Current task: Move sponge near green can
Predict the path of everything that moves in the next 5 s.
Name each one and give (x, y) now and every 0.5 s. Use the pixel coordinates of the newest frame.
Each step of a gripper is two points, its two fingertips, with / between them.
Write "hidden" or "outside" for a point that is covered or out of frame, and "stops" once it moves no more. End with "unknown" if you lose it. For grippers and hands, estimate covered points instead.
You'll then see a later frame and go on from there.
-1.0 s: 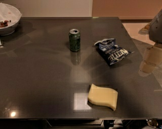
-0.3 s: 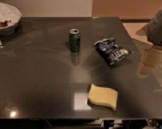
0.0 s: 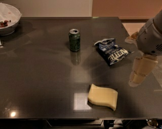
yellow sponge: (103, 97) (103, 97) (103, 97) (103, 97) (103, 97) (103, 97) (101, 94) (94, 81) (86, 68) (82, 62) (80, 60)
robot gripper: (132, 85)/(126, 41) (124, 97)/(115, 50) (118, 107)/(107, 59) (113, 116)/(99, 68) (111, 120)/(95, 74) (106, 111)/(96, 82) (102, 104)/(96, 84) (95, 88)/(90, 73) (86, 75)/(83, 61) (81, 68)/(80, 56) (79, 65)/(79, 54)

